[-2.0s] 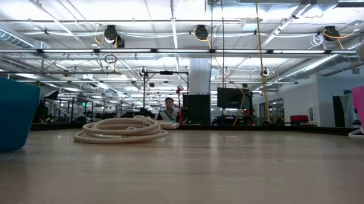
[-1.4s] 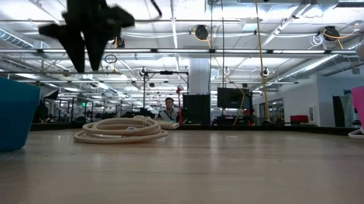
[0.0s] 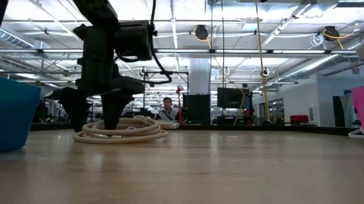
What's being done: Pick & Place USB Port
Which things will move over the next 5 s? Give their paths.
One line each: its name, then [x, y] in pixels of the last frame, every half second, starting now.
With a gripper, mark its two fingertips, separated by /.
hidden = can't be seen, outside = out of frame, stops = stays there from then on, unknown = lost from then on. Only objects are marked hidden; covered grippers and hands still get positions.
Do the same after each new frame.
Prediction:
beige USB hub with coiled cord: [125, 130] [130, 101] [147, 27] hidden hidden hidden hidden hidden hidden hidden hidden
robot's left gripper: [75, 144]/[104, 145] [92, 136]/[94, 136] [129, 43]/[131, 41] [151, 31]/[153, 30] [166, 33]/[168, 32] outside outside outside outside outside outside

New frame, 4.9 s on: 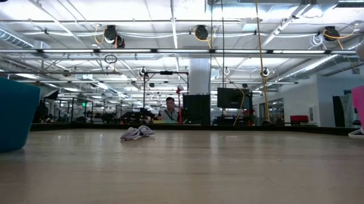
small grey bundled cable: [137, 133] [137, 133] [137, 133] [137, 133] [140, 132] [147, 128] hidden hidden hidden hidden hidden
robot's left gripper: outside outside outside [117, 53]/[133, 45] [127, 116]/[144, 113] [127, 137]/[130, 137] [193, 15]/[194, 14] outside outside outside outside

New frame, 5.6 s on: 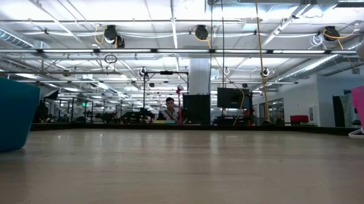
robot's right gripper: outside outside outside outside outside outside outside outside outside [298, 38]/[298, 38] [265, 44]/[265, 44]

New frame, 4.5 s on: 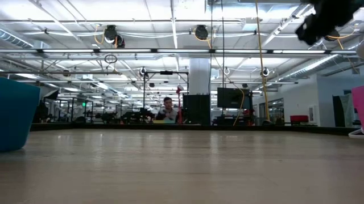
robot's left gripper: outside outside outside outside outside outside [120, 23]/[120, 22] [96, 60]/[96, 60] [89, 79]/[90, 78] stops
robot's right gripper: [298, 38]/[298, 38] [265, 44]/[265, 44] [260, 59]/[260, 59] [265, 71]/[265, 71] [275, 70]/[275, 70] stops

